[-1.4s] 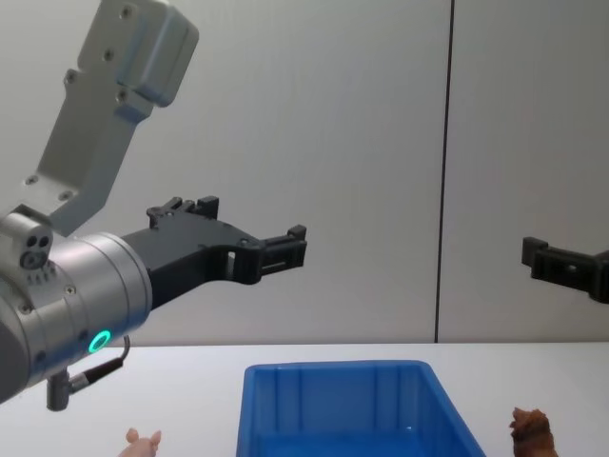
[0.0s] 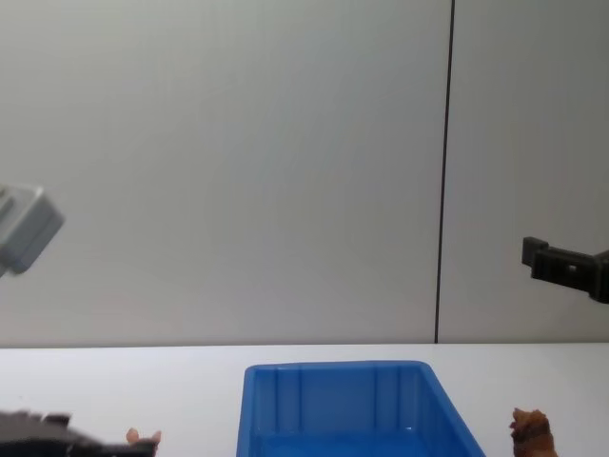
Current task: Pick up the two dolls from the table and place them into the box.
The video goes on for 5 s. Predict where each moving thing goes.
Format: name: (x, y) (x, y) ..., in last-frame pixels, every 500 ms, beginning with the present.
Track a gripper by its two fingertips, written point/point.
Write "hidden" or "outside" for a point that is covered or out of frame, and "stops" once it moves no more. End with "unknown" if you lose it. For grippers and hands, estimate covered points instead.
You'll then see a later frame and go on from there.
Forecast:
pink toy pig: (140, 448) (141, 448) (142, 447) (142, 447) (142, 447) (142, 447) (142, 447) (142, 447) (142, 445) (141, 437) (140, 428)
robot's left gripper: (67, 420)/(148, 445) outside outside outside (57, 454)/outside (91, 434)/(164, 444) (103, 439)/(174, 453) (100, 443)/outside outside outside outside

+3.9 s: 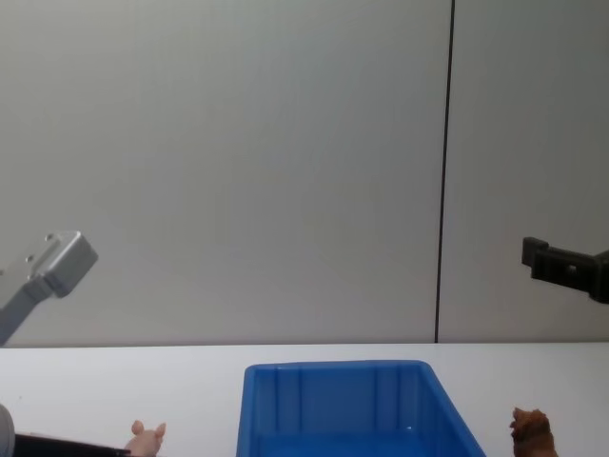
pink toy pig: (142, 447) (141, 438) (141, 430) (140, 422) (202, 352) (270, 318) (357, 428) hidden hidden hidden hidden
robot's left gripper: (97, 455)/outside outside outside (125, 432)/(161, 439) (177, 332)/(210, 338) (262, 305)/(294, 308) (332, 358)/(372, 361) (341, 371)/(404, 375) (312, 319)/(376, 325) (236, 279)/(304, 286) (141, 267)/(217, 273)
robot's right gripper: (525, 255)/outside (525, 255)/outside (525, 255)/outside (525, 255)/outside (525, 255)/outside (525, 255)/outside (525, 255)/outside (525, 255)/outside (525, 255)/outside (525, 255)/outside (548, 264)/outside

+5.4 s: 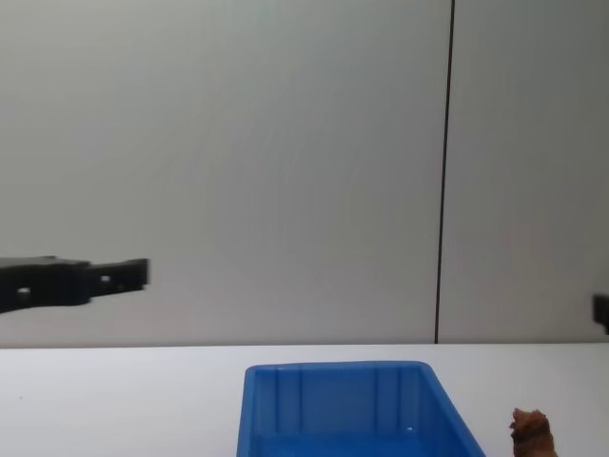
blue toy duck: hidden hidden hidden hidden hidden hidden hidden hidden hidden (592, 295) (523, 240)
robot's left gripper: (54, 265)/(140, 269) outside/(81, 267) outside/(62, 266) outside/(57, 266) stops
robot's right gripper: (594, 310)/outside outside outside outside outside outside outside outside outside (582, 329)/(607, 321) (501, 245)/(518, 240)

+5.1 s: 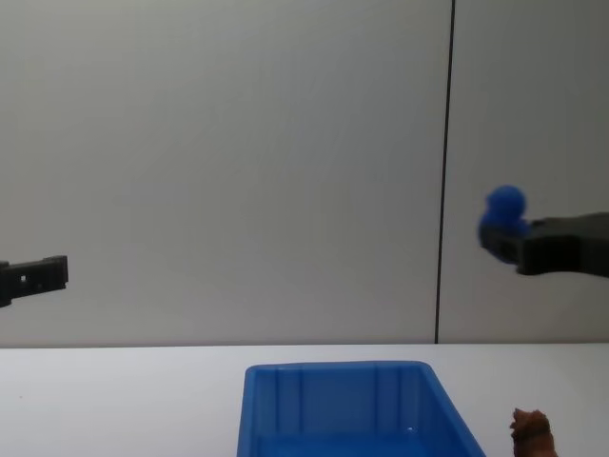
blue toy duck: (506, 226) (439, 268) (406, 339) (388, 404) hidden hidden hidden hidden hidden hidden hidden
robot's right gripper: (480, 240)/(496, 235) (427, 280)/(437, 277) (393, 345)/(404, 342) (361, 367)/(400, 354) (345, 376)/(409, 355) (369, 348)/(433, 330) (439, 314)/(506, 301) (490, 360)/(562, 351) (530, 404)/outside outside outside

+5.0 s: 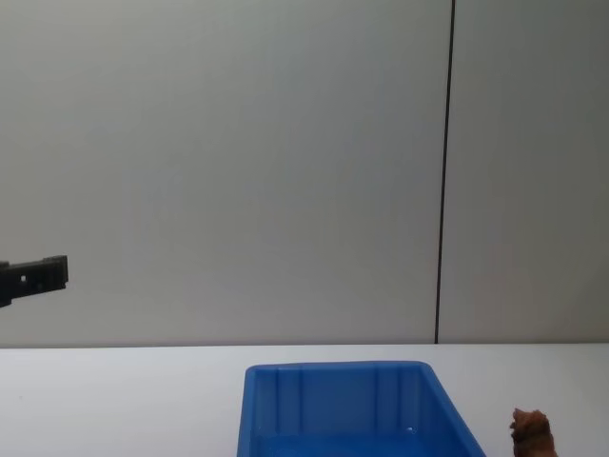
brown toy lion: (535, 442) (535, 442) (539, 430) (548, 408) (547, 381) (492, 317) (438, 374) (393, 443) stops
robot's left gripper: outside/(55, 266) outside/(55, 266) outside/(55, 267) outside/(55, 266) outside/(55, 266) outside/(55, 266) outside/(55, 266) outside/(55, 266) outside/(55, 266) outside/(55, 266) outside/(67, 263)
robot's right gripper: outside outside outside outside (541, 405)/(564, 400) (484, 335)/(505, 330) (418, 346)/(438, 341) (355, 391)/(399, 380) (337, 378)/(400, 364) (370, 281)/(432, 277) (431, 169)/(492, 183)

